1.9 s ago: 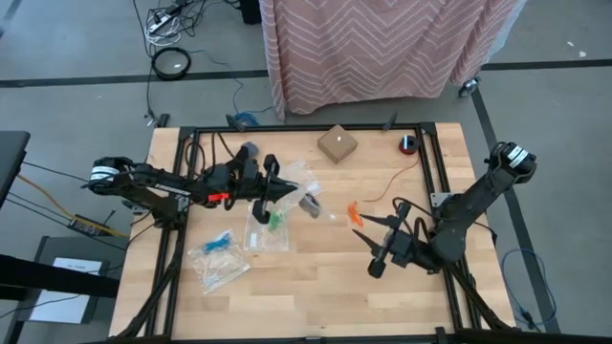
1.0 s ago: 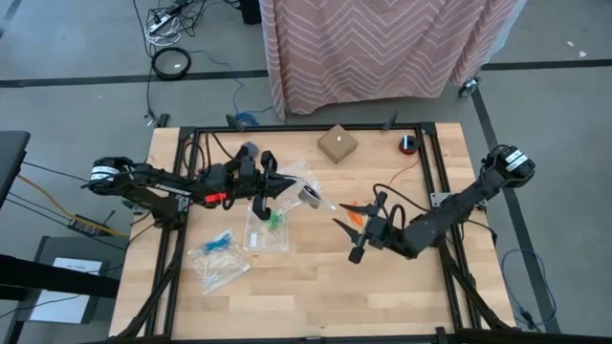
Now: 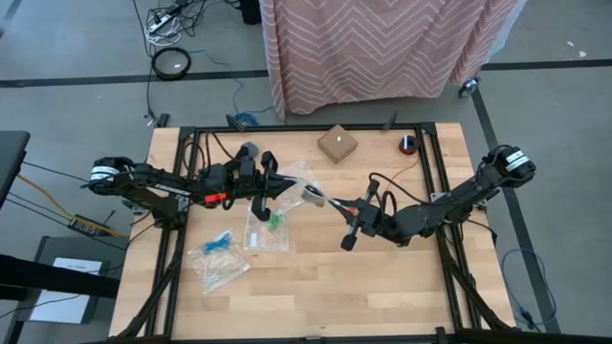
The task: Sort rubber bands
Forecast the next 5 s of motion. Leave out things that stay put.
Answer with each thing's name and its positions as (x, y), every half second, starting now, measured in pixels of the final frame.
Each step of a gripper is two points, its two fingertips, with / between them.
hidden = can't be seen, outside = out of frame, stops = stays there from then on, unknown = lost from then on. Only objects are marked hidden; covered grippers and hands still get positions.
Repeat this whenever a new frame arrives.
clear bag of black rubber bands: (312, 194) (317, 199) (322, 203) (324, 202) (327, 201) (328, 203) (326, 205) stops
robot's left gripper: (296, 180)/(296, 180) (300, 188)/(300, 188) (300, 203)/(298, 209) (302, 203)/(298, 217) (300, 176)/(299, 193) (313, 184)/(310, 202) (326, 192)/(321, 209) (329, 190)/(324, 206) (331, 192)/(326, 207) (332, 197)/(327, 211) (334, 202)/(329, 213)
robot's right gripper: (329, 200)/(329, 200) (339, 186)/(339, 186) (339, 192)/(339, 192) (341, 194)/(341, 194) (339, 198)/(339, 198) (334, 198)/(334, 198) (331, 200)/(331, 200) (329, 203)/(329, 203) stops

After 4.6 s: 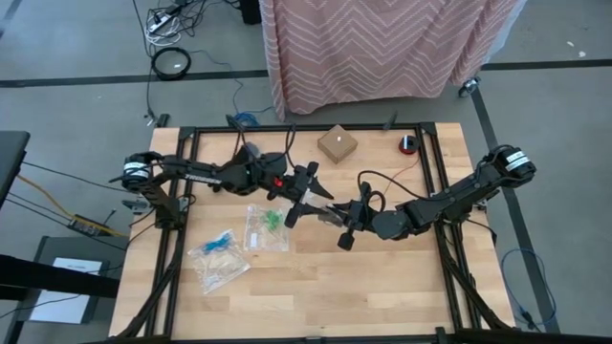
robot's left gripper: (333, 198)/(328, 213) (333, 204)/(329, 213) (333, 204)/(330, 212) (331, 207)/(331, 209) (329, 205)/(329, 206) (324, 204)/(324, 205) (320, 201)/(320, 202) (321, 205)/(321, 206) (324, 207)/(324, 208) (323, 207)/(323, 208) (318, 203)/(318, 204)

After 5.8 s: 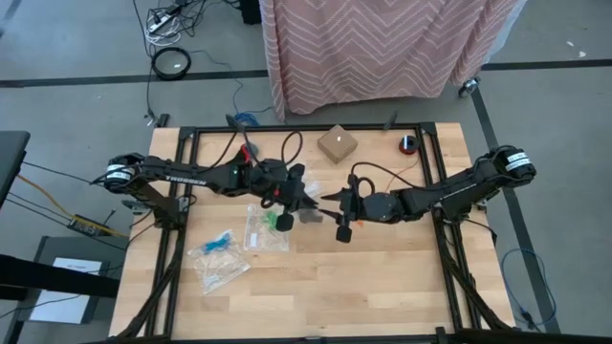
clear bag of black rubber bands: (309, 210) (308, 211) (306, 211) (305, 206) (297, 166) (297, 147) (297, 129) stops
robot's left gripper: (317, 205)/(316, 206) (318, 205)/(318, 206) (315, 207)/(314, 208) (312, 202)/(312, 204) (300, 152)/(301, 153) (299, 117)/(300, 117) (293, 101)/(293, 100) stops
robot's right gripper: (319, 210)/(321, 199) (319, 206)/(319, 205) (320, 203)/(320, 203) (325, 195)/(326, 192) (321, 211)/(322, 208) (320, 197)/(324, 186) (304, 181)/(310, 171) (298, 168)/(305, 161) (297, 167)/(305, 160) (297, 157)/(305, 151) (296, 156)/(302, 150)

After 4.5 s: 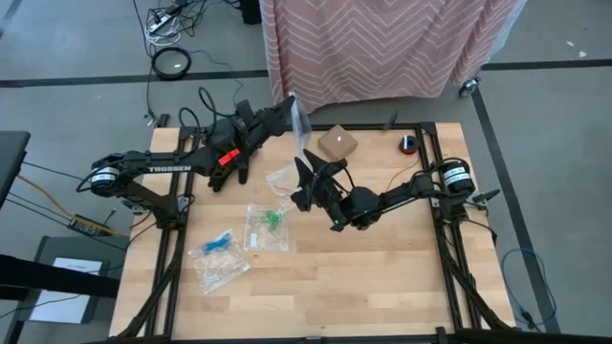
clear bag of black rubber bands: (300, 127) (297, 127) (296, 124) (295, 122) (295, 120) (296, 118) (300, 120) (327, 156) (325, 159) (323, 162) (321, 165)
robot's left gripper: (292, 97)/(292, 97) (292, 96)/(292, 96) (290, 93)/(290, 93) (288, 92)/(289, 92) (287, 90)/(287, 90) (288, 91)/(288, 91) (293, 96)/(295, 97) (289, 102)/(289, 103) (290, 117)/(291, 117) (288, 122)/(288, 122) (287, 129)/(287, 130)
robot's right gripper: (297, 157)/(305, 151) (296, 156)/(302, 150) (296, 153)/(302, 148) (296, 152)/(299, 149) (298, 150)/(298, 150) (300, 148)/(300, 148) (296, 150)/(296, 150) (310, 155)/(310, 155) (349, 158)/(354, 157) (358, 184)/(366, 182) (346, 180)/(353, 179)

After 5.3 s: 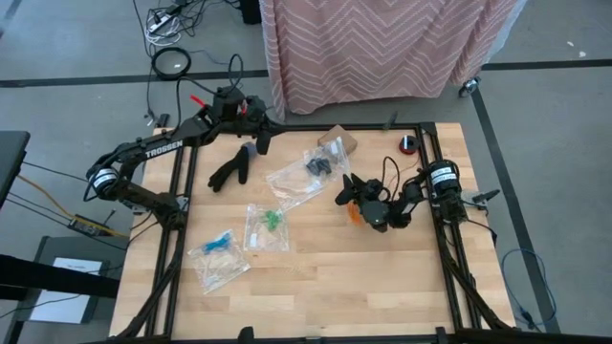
clear bag of black rubber bands: (321, 165) (322, 165) (326, 175) (338, 207) (336, 213) (332, 212) (328, 211) (318, 204) (311, 193) (305, 184) (303, 186)
robot's left gripper: (287, 129)/(287, 129) (286, 127)/(286, 127) (291, 137)/(291, 137) (286, 172)/(284, 173) (288, 197)/(283, 199) (285, 208)/(279, 210) (308, 157)/(306, 159) (271, 145)/(270, 146) (270, 160)/(268, 164) (274, 163)/(270, 169) (275, 161)/(271, 168)
robot's right gripper: (344, 176)/(351, 175) (340, 170)/(340, 170) (334, 180)/(334, 180) (345, 208)/(345, 208) (345, 212)/(345, 212) (340, 213)/(340, 213) (338, 211)/(338, 211) (329, 197)/(329, 197) (324, 184)/(324, 184) (322, 176)/(322, 176) (320, 175)/(320, 175)

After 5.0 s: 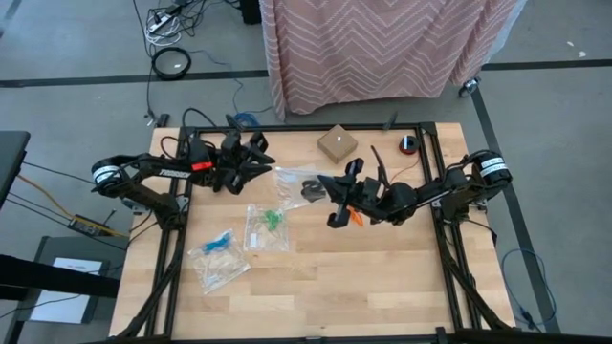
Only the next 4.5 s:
robot's left gripper: (275, 161)/(271, 168) (276, 166)/(272, 173) (276, 165)/(272, 172) (276, 165)/(273, 170) (274, 169)/(274, 170) (278, 167)/(278, 167) (277, 167)/(277, 167) (280, 174)/(280, 174) (283, 183)/(283, 183) (284, 184)/(284, 184)
robot's right gripper: (320, 175)/(320, 175) (318, 173)/(318, 173) (319, 174)/(319, 174) (318, 175)/(318, 175) (317, 175)/(317, 175) (315, 173)/(315, 173) (325, 176)/(333, 168) (315, 183)/(323, 173) (293, 184)/(296, 171) (290, 190)/(291, 180)

